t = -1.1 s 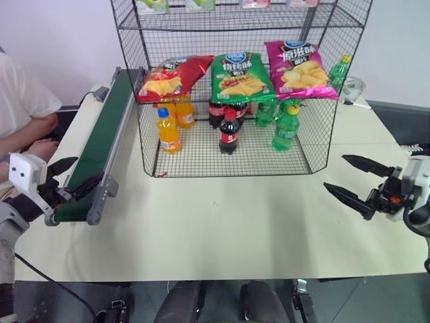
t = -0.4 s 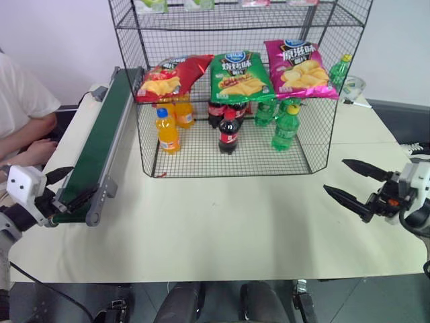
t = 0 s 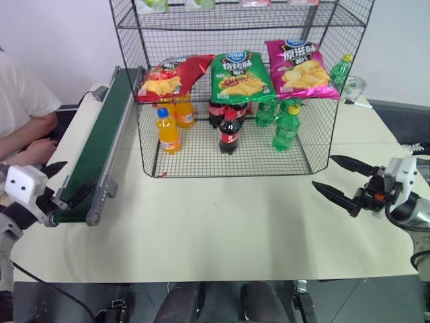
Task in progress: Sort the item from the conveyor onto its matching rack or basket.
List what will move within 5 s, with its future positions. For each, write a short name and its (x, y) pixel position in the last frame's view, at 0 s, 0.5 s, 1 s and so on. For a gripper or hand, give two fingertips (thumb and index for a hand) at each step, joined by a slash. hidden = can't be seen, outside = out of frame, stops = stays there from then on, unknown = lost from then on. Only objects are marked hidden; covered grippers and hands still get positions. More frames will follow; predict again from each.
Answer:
red chip bag: (172, 77) (172, 77) (149, 66) (65, 43) (115, 68) (113, 80) (110, 94) (101, 113) (92, 133) (81, 158) (70, 182)
left gripper: (67, 161)/(97, 180) (64, 159)/(96, 179) (59, 175)/(85, 200) (40, 198)/(58, 224) (32, 199)/(51, 224) (40, 204)/(60, 225) (47, 208)/(66, 226) (46, 208)/(67, 226) (46, 211)/(68, 228) (44, 214)/(66, 231) (48, 211)/(64, 228)
right gripper: (329, 156)/(312, 182) (320, 158)/(304, 184) (285, 164)/(271, 190) (256, 175)/(251, 206) (255, 175)/(250, 206) (255, 174)/(249, 205) (254, 174)/(249, 205) (254, 174)/(248, 205) (252, 176)/(248, 207) (249, 180)/(246, 213) (247, 182)/(245, 215)
hand on the left: (49, 139)/(58, 143) (74, 75)/(97, 86) (125, 71)/(131, 86) (30, 34)/(44, 54) (103, 66)/(108, 72) (75, 75)/(80, 82) (52, 92)/(56, 100) outside outside outside outside

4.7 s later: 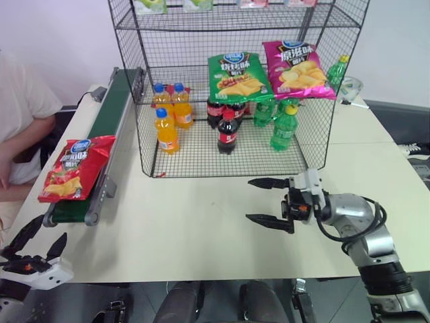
red chip bag: (76, 169) (67, 191) (62, 205) (71, 194) (96, 158) (124, 118) (152, 78) (157, 63) (158, 66) (162, 72) (166, 77)
left gripper: (44, 215)/(66, 233) (51, 209)/(63, 225) (58, 210)/(62, 220) (69, 200)/(70, 205) (94, 158)/(95, 164) (121, 118)/(123, 124) (148, 78)/(150, 84) (154, 61)/(157, 67) (154, 59)/(160, 68) (154, 57)/(166, 75) (153, 59)/(171, 85)
right gripper: (247, 182)/(245, 215) (247, 182)/(244, 215) (247, 181)/(244, 214) (254, 176)/(249, 207) (275, 157)/(264, 184) (280, 149)/(265, 173) (285, 141)/(266, 162) (288, 134)/(266, 155) (289, 130)/(266, 152) stops

